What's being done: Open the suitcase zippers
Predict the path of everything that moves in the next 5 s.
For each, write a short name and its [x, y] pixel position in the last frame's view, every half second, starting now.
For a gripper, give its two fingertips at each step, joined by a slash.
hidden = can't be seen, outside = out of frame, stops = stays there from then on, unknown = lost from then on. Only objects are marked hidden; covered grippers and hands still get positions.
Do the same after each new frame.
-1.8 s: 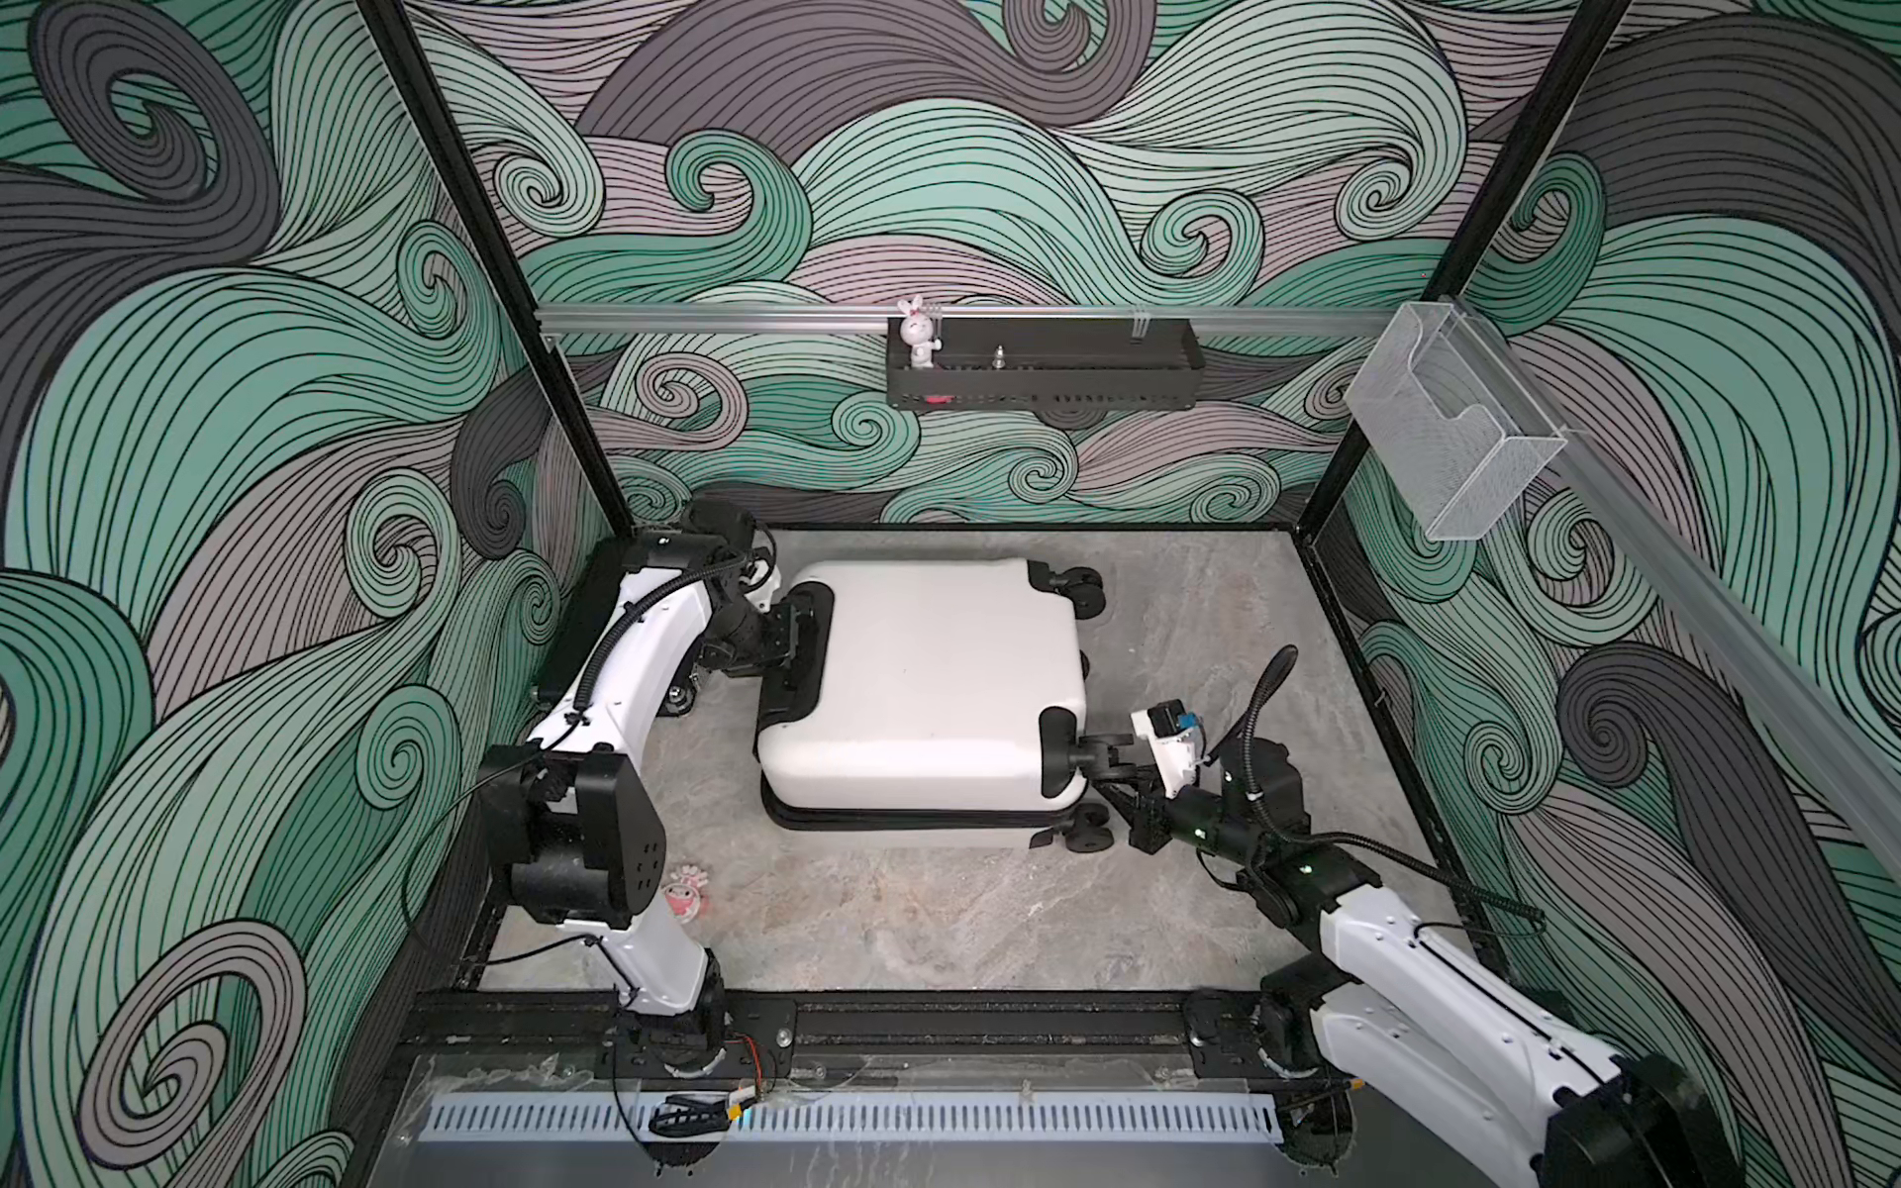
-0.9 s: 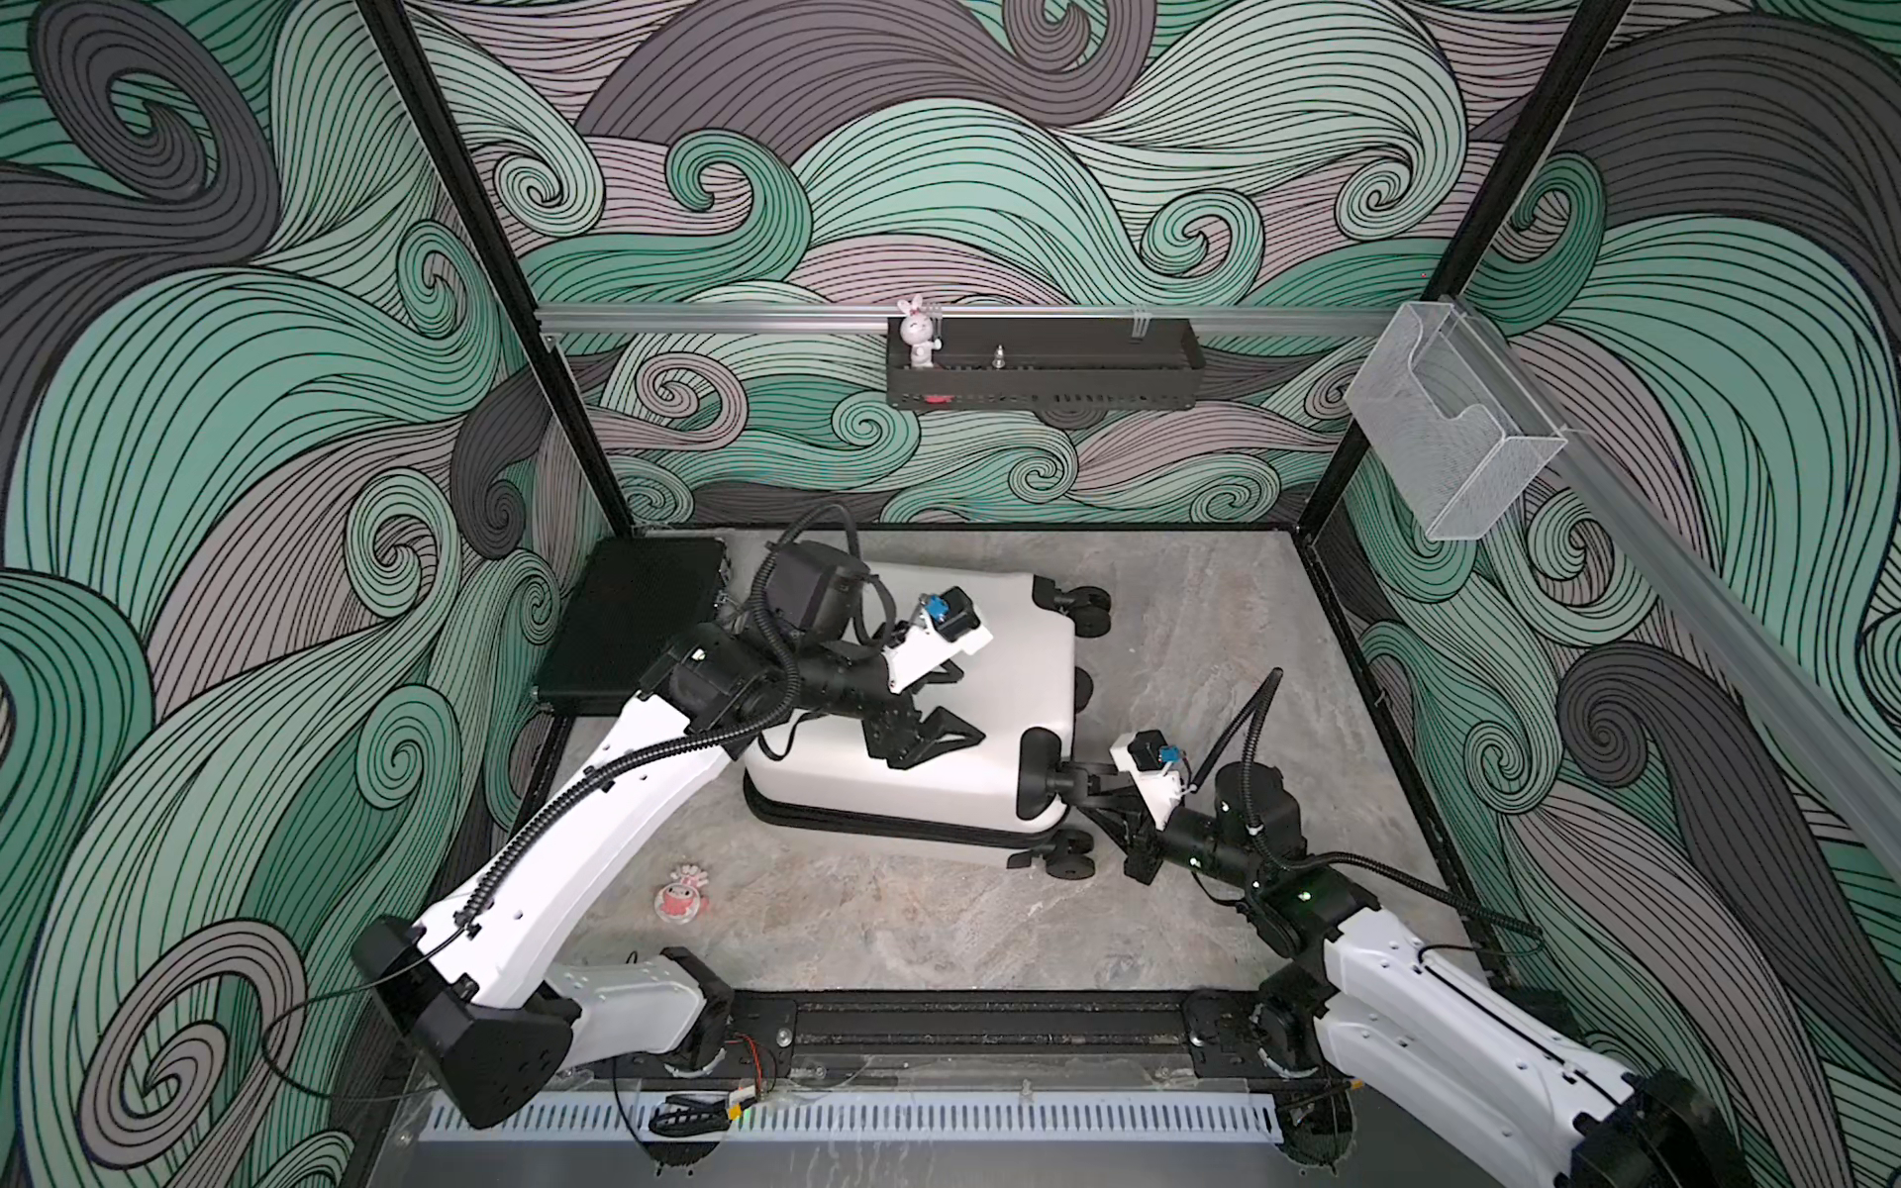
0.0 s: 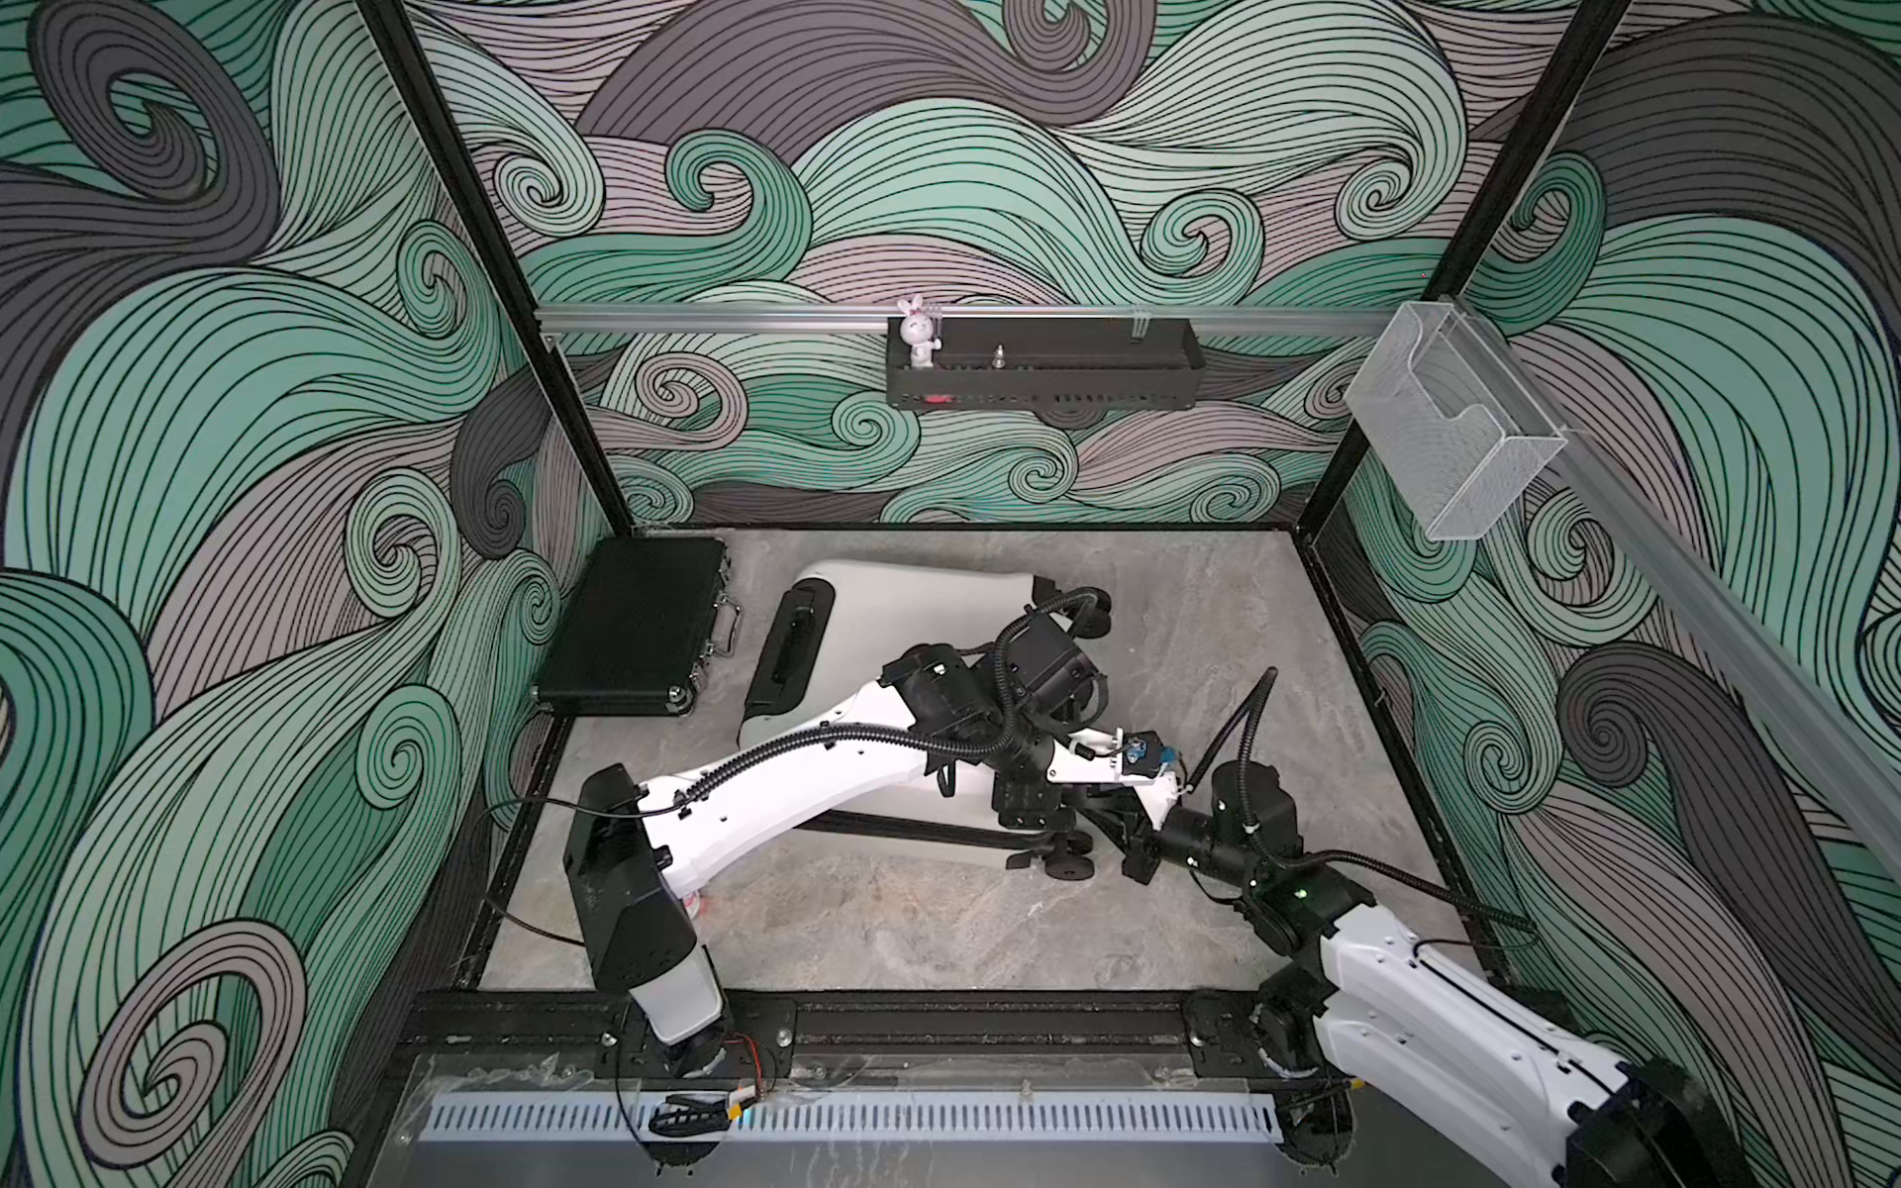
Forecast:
white hard-shell suitcase: [915, 707] [915, 707] [908, 716] [897, 731] [884, 753] [872, 747] [860, 737] [857, 735] [855, 737] [877, 732] [913, 723]
robot's left gripper: [1075, 751]/[1070, 823] [1085, 767]/[1083, 812] [1080, 775]/[1079, 808] [1037, 809]/[1033, 846] [1018, 839]/[1010, 878] [1023, 828]/[1016, 865] [1027, 819]/[1021, 855] [1027, 823]/[1021, 859] [1027, 830]/[1021, 866] [1021, 829]/[1015, 865] [988, 789]/[984, 857]
robot's right gripper: [1074, 803]/[1075, 802] [1074, 803]/[1075, 802] [1076, 800]/[1076, 799] [1064, 768]/[1065, 768] [1082, 694]/[1083, 694] [1046, 651]/[1046, 651] [1026, 628]/[1026, 628] [1017, 619]/[1017, 619] [1014, 620]/[1014, 620] [1036, 634]/[1036, 634] [1101, 651]/[1101, 650]

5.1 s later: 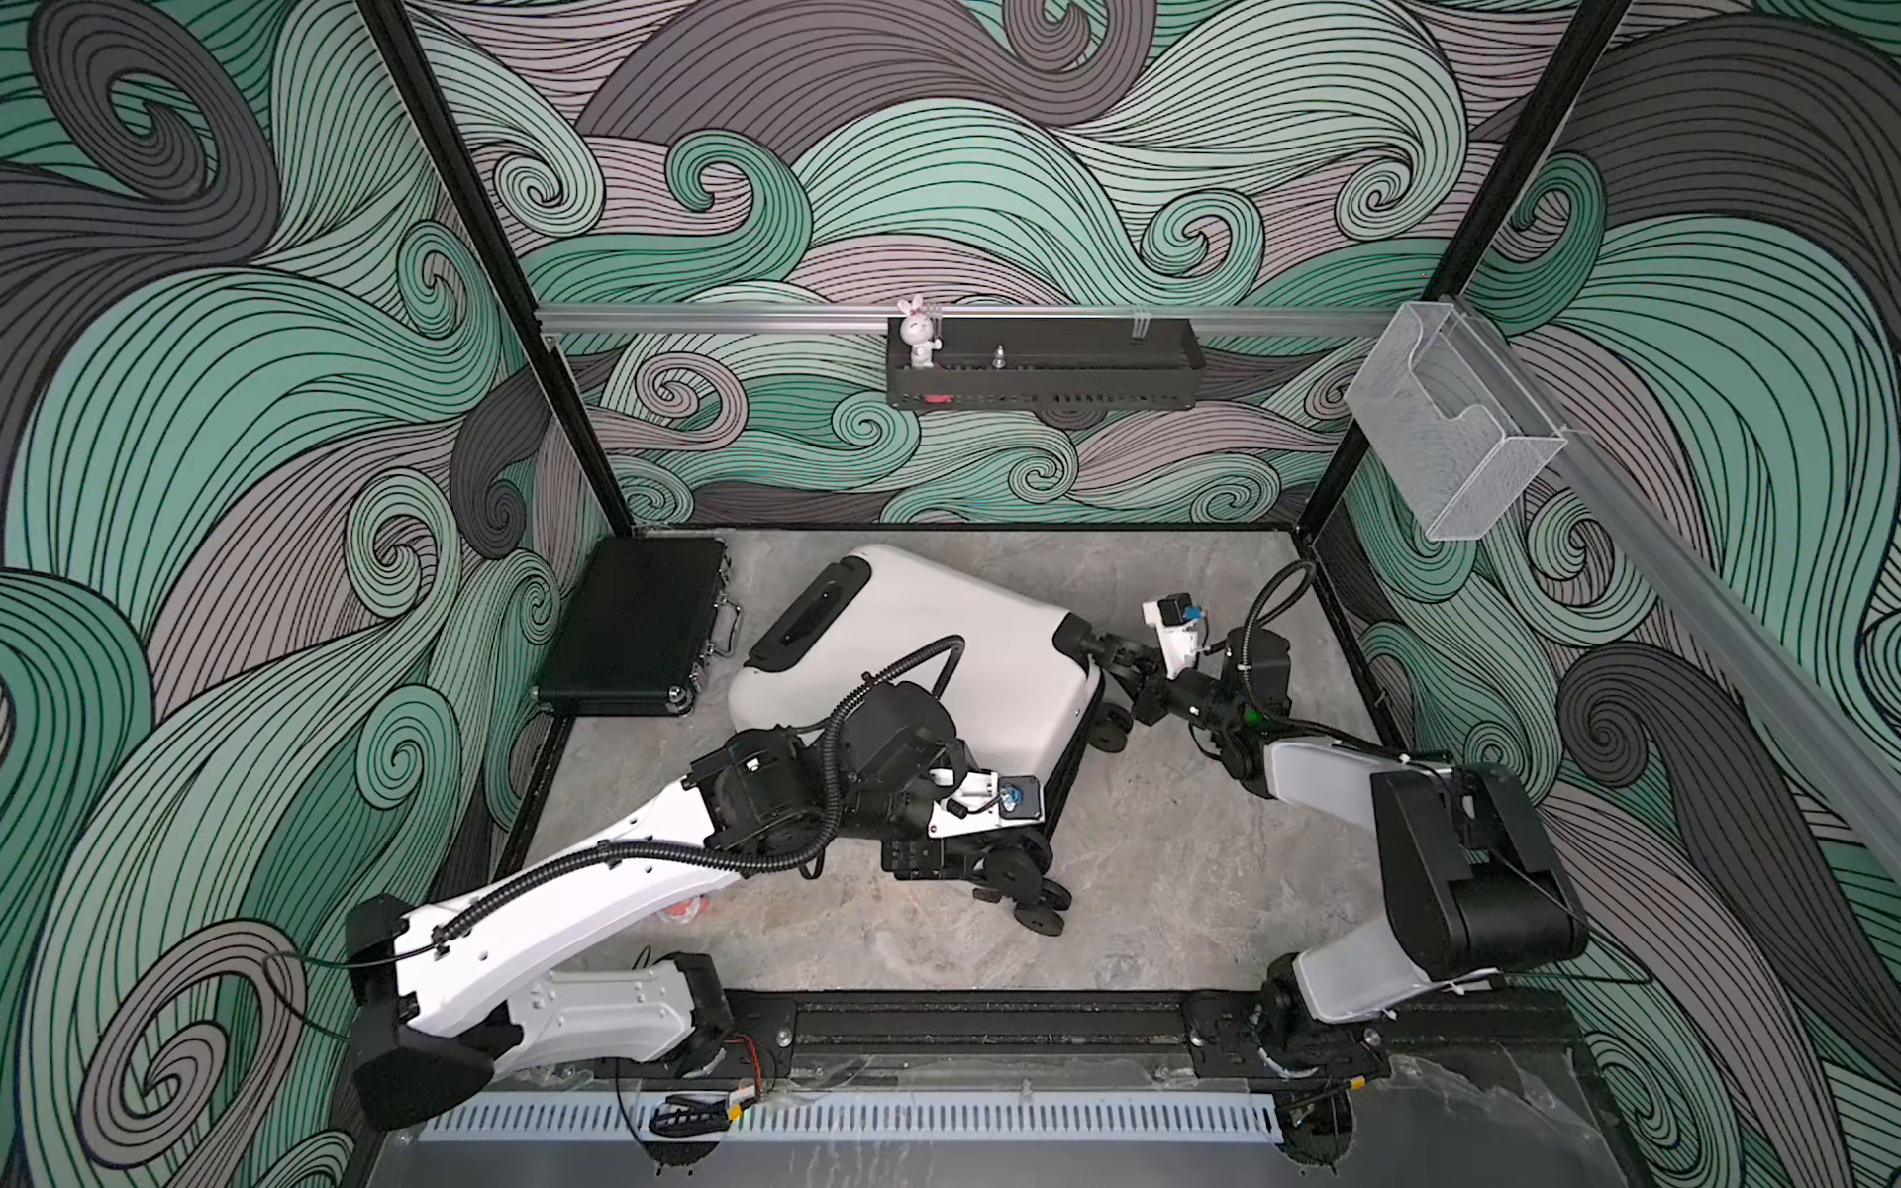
white hard-shell suitcase: [918, 722] [920, 721] [928, 717] [933, 700] [928, 686] [924, 686] [923, 686] [923, 689] [916, 687] [906, 670] [942, 677]
robot's left gripper: [980, 779]/[981, 855] [840, 738]/[911, 751] [800, 749]/[857, 713] [788, 675]/[842, 642] [813, 715]/[879, 702] [823, 812]/[895, 801] [827, 811]/[859, 803] [810, 797]/[844, 791] [802, 797]/[837, 796] [812, 786]/[849, 781] [817, 754]/[888, 749]
robot's right gripper: [1105, 656]/[1105, 656] [1110, 667]/[1111, 666] [1109, 677]/[1110, 677] [1105, 721]/[1106, 720] [1086, 740]/[1087, 739] [1085, 743]/[1086, 742] [1085, 744]/[1086, 743] [1090, 739]/[1091, 739] [1065, 690]/[1066, 689] [1046, 646]/[1047, 646] [1115, 608]/[1149, 599]

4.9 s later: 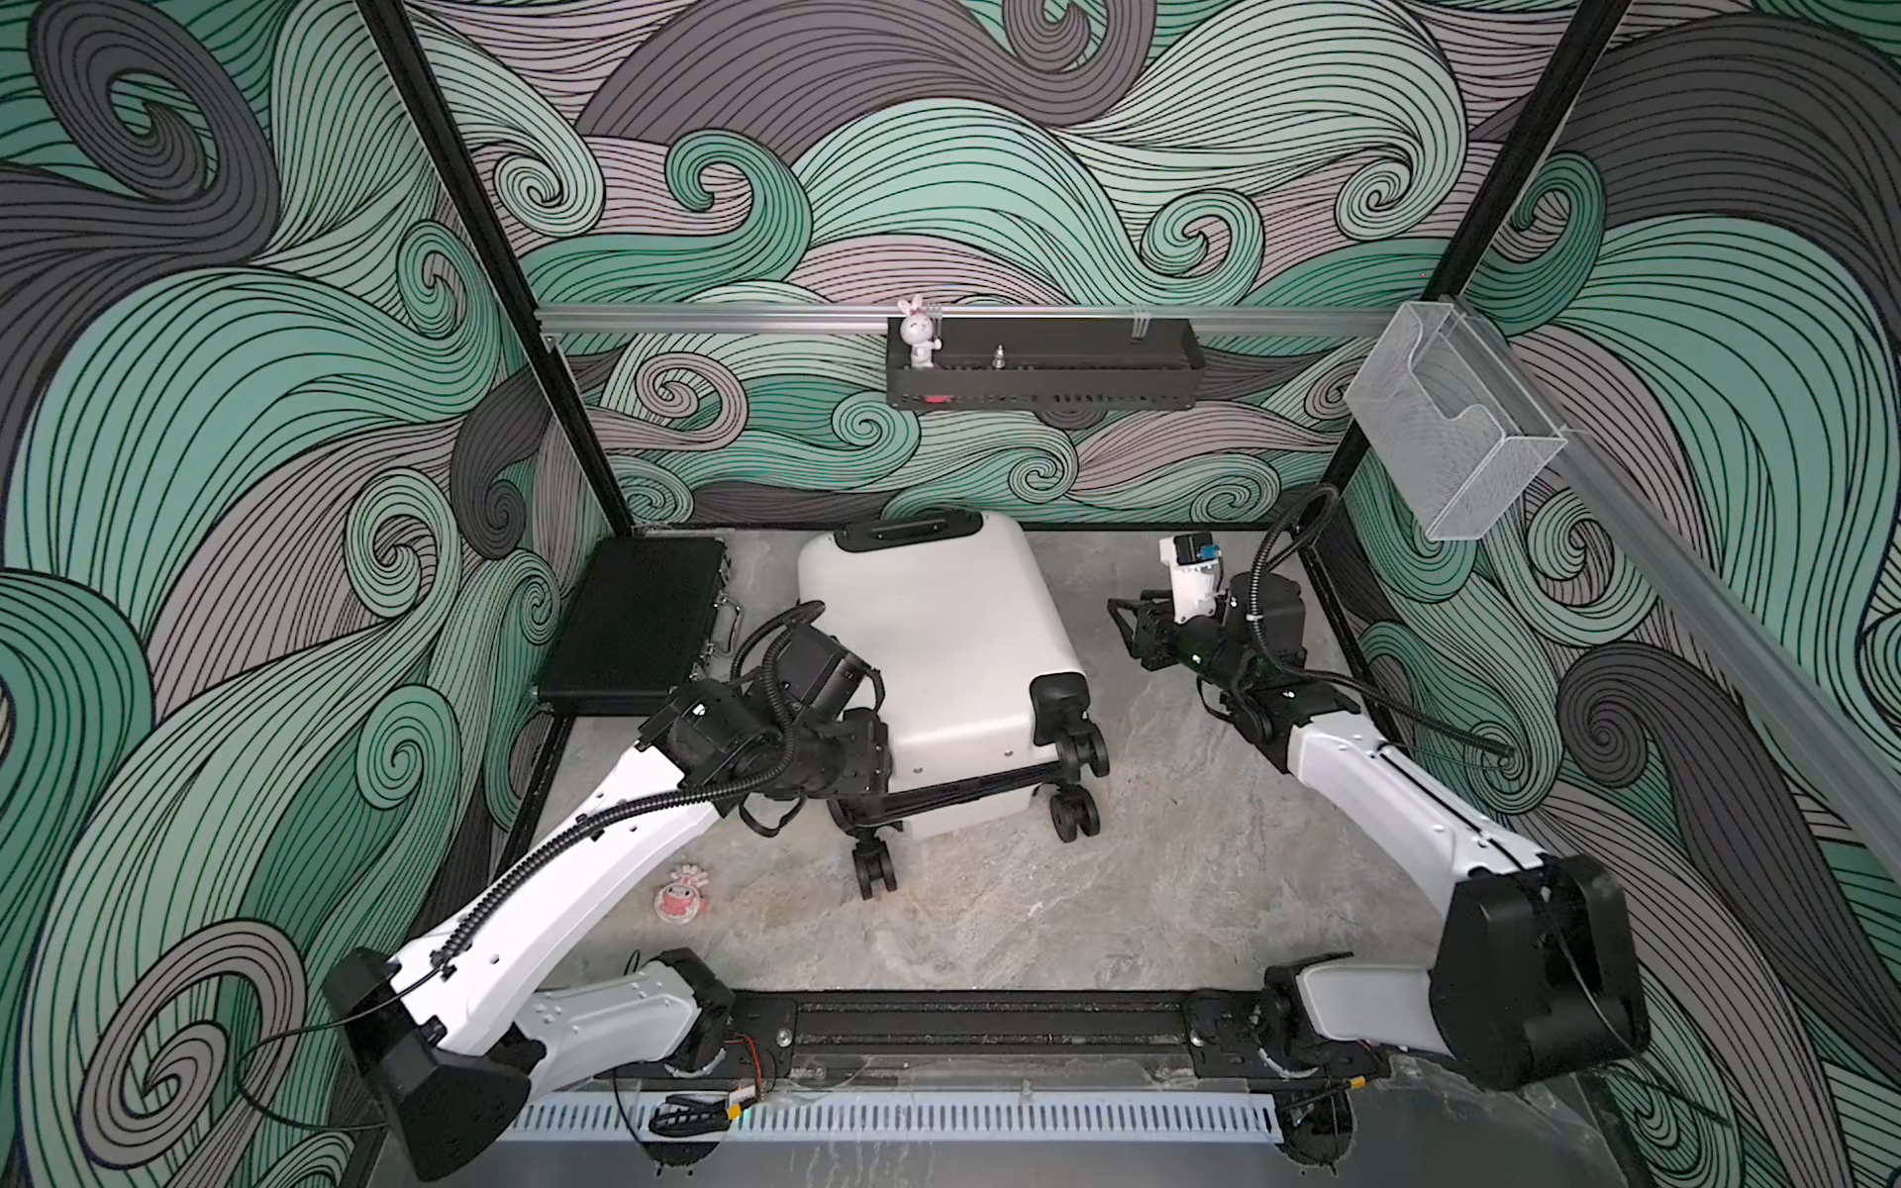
white hard-shell suitcase: [942, 677] [942, 677] [942, 677] [942, 677] [937, 675] [907, 658] [915, 649] [930, 644] [937, 643] [941, 646] [964, 664]
robot's left gripper: [826, 771]/[888, 766] [704, 723]/[781, 695] [703, 780]/[761, 733] [711, 763]/[763, 716] [711, 761]/[761, 713] [720, 729]/[770, 693] [758, 687]/[803, 694] [829, 737]/[847, 789] [874, 775]/[863, 833] [907, 772]/[889, 819] [912, 809]/[911, 812]
robot's right gripper: [1110, 604]/[1139, 597] [1071, 691]/[1110, 670] [914, 851]/[961, 809] [836, 840]/[890, 797] [813, 785]/[860, 759] [894, 754]/[917, 733] [1020, 664]/[1036, 645] [1053, 597]/[1065, 584] [1060, 573]/[1071, 565] [1064, 569]/[1075, 564] [1104, 551]/[1114, 548]

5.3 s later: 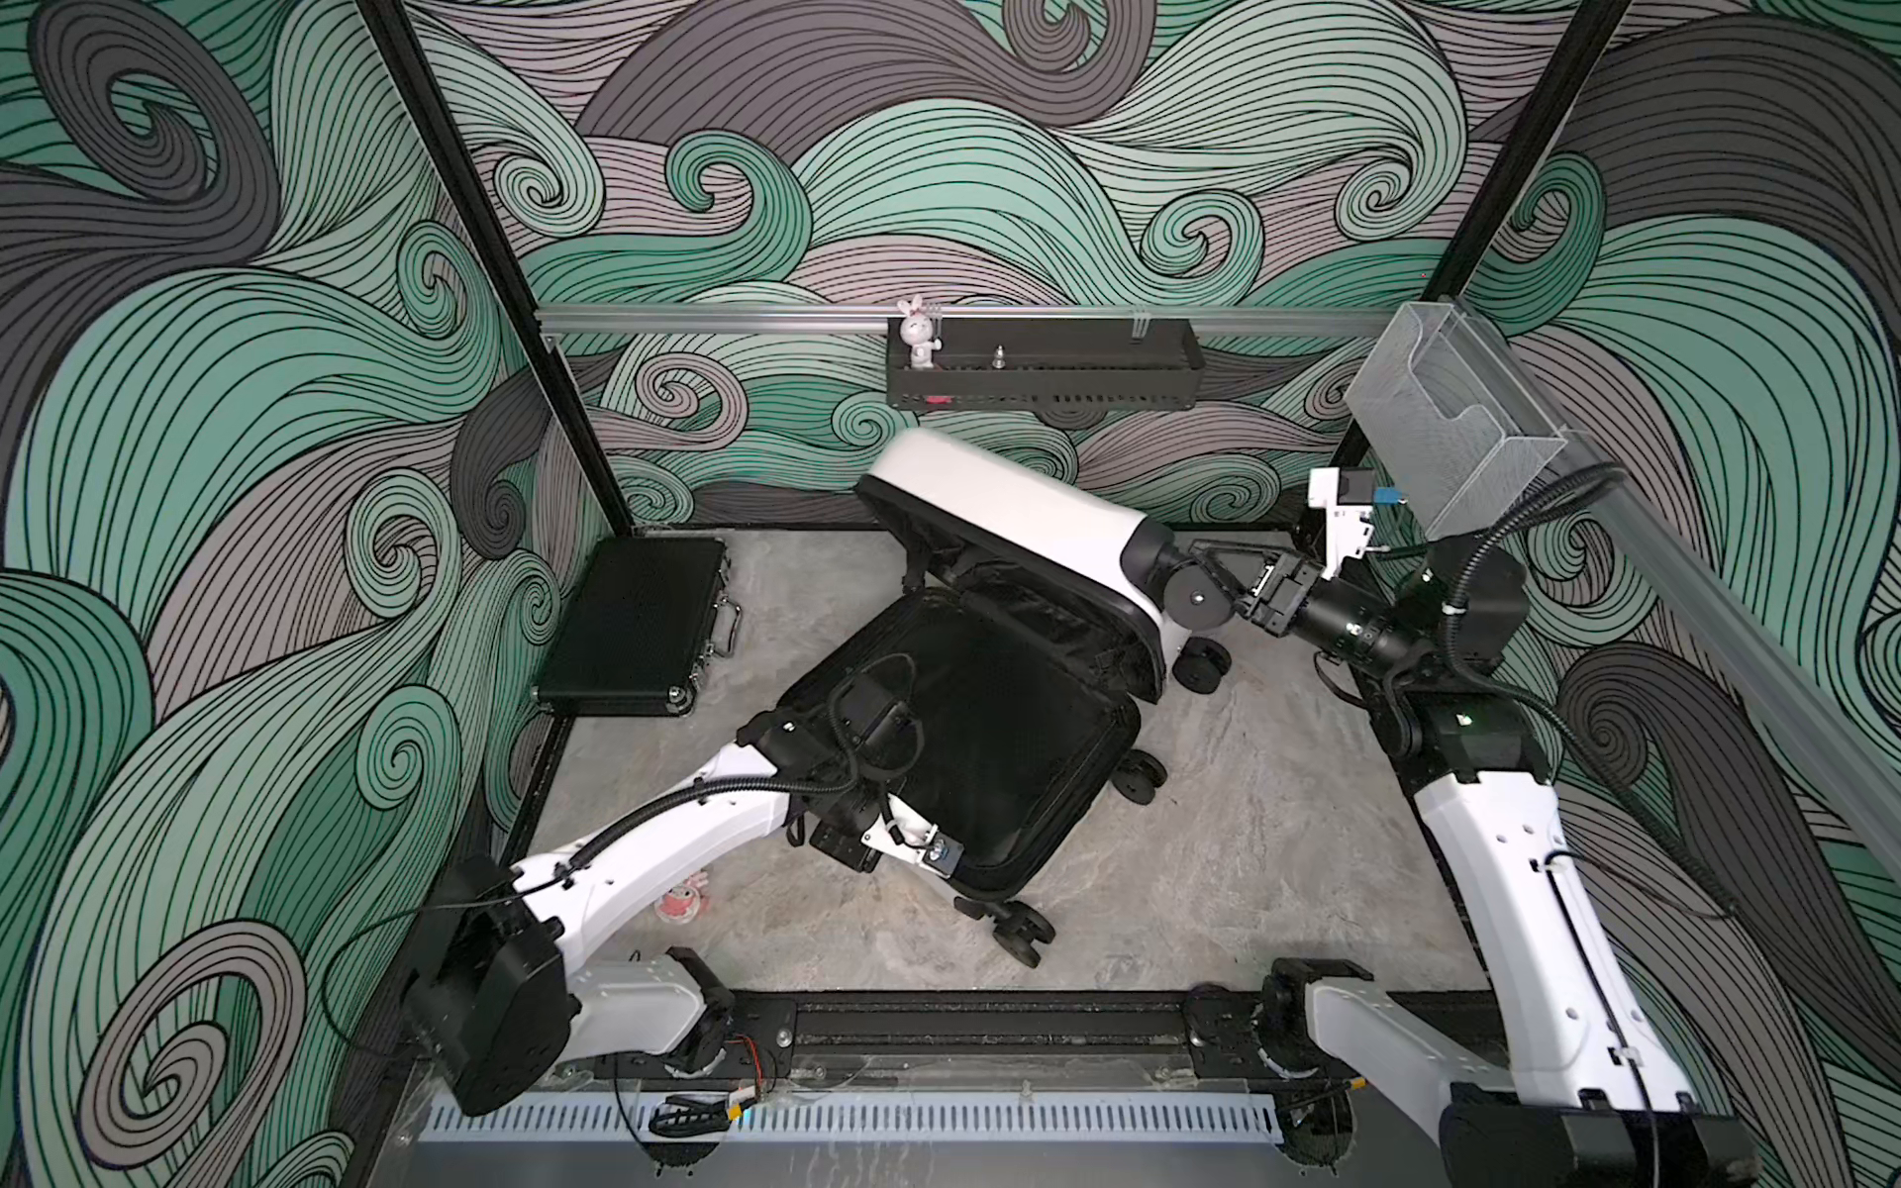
white hard-shell suitcase: [983, 677] [1015, 690] [1038, 702] [1040, 713] [1026, 696] [1013, 680] stops
robot's left gripper: [894, 835]/[892, 839] [865, 857]/[863, 860] [846, 863]/[843, 867] [842, 863]/[839, 868] [884, 838]/[883, 843] [893, 718]/[912, 802] [698, 663]/[778, 668] [674, 672]/[747, 655] [660, 697]/[731, 676] stops
robot's right gripper: [1195, 545]/[1204, 546] [1296, 579]/[1304, 590] [1354, 623]/[1361, 642] [1359, 632]/[1364, 656] [1275, 643]/[1280, 656] [1287, 612]/[1309, 637] [1218, 669]/[1285, 683] [1168, 687]/[1232, 686] stops

